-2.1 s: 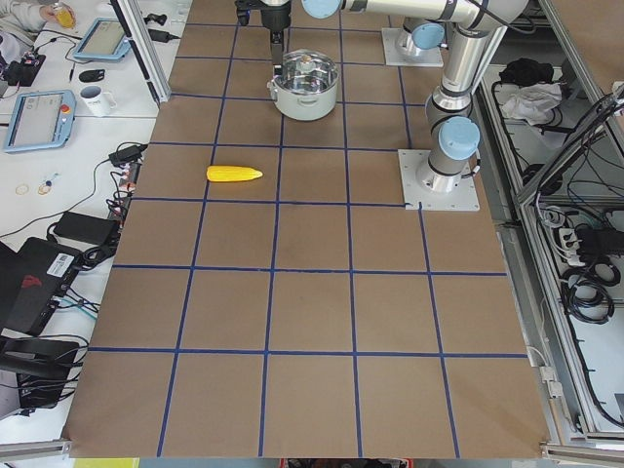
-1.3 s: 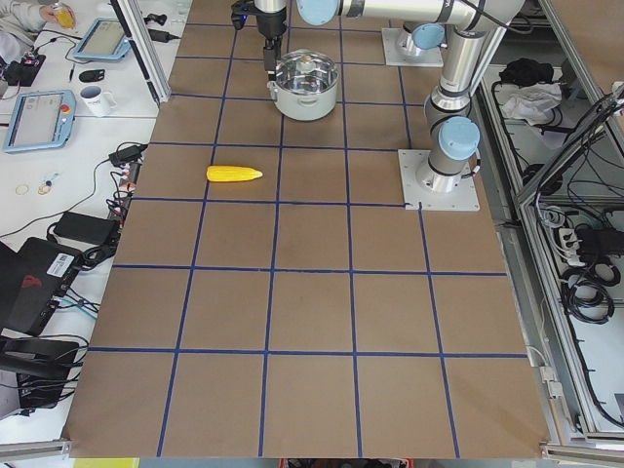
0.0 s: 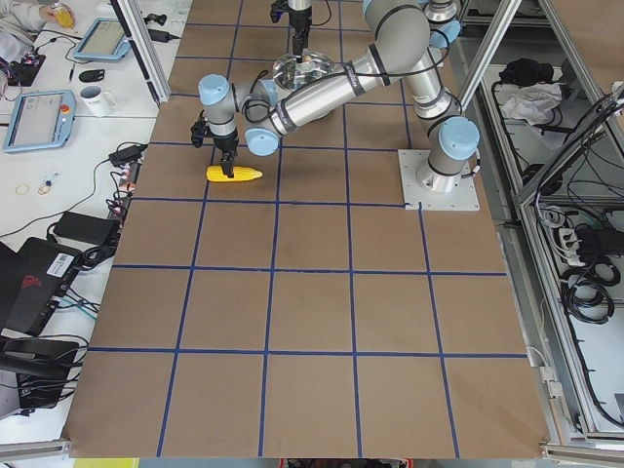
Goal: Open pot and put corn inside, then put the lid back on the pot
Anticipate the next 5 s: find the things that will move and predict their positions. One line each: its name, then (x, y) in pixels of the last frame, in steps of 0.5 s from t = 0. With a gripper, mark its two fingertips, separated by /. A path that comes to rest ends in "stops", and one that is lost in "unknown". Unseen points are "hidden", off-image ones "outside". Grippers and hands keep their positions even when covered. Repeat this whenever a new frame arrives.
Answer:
yellow corn cob: (233, 174) (233, 173) (232, 172) (234, 167) (251, 129) (269, 90) (284, 61) (291, 70) (297, 79) (302, 85) (301, 86)
robot's left gripper: (232, 178)/(235, 158) (231, 184)/(232, 164) (232, 185)/(233, 167) (231, 178)/(231, 168) (234, 140)/(235, 132) (257, 85)/(257, 78) (285, 69)/(285, 62) (297, 78)/(298, 72) (298, 81)/(298, 67) (290, 74)/(290, 57) (269, 81)/(268, 63)
robot's right gripper: (298, 64)/(303, 49) (301, 69)/(306, 55) (302, 68)/(305, 60) (300, 61)/(302, 54) (302, 16)/(304, 9) outside outside outside outside outside (304, 12)/(306, 5)

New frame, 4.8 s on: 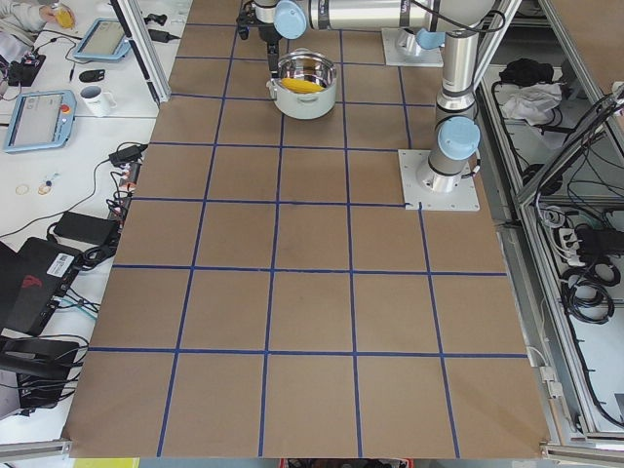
robot's right gripper: outside (301, 38)/(303, 31) (298, 57)/(300, 49) (299, 61)/(301, 53) (298, 64)/(300, 56) (298, 65)/(300, 57) (298, 68)/(301, 59) stops

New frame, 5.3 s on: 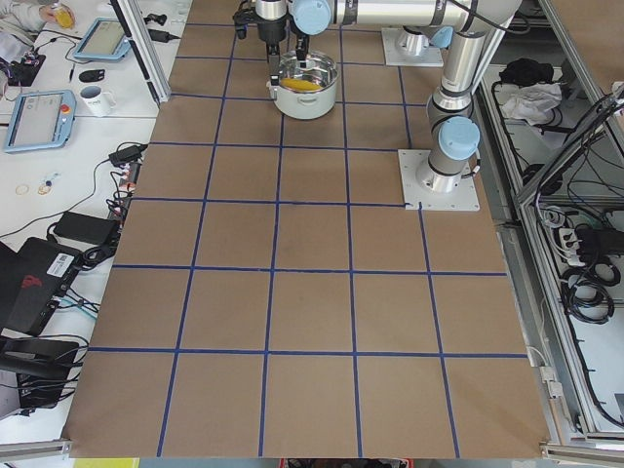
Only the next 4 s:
robot's right gripper: (302, 68)/(304, 60) (302, 69)/(304, 60) (302, 68)/(303, 60) (301, 68)/(304, 58) (297, 55)/(301, 40) (293, 32)/(297, 19) outside outside outside

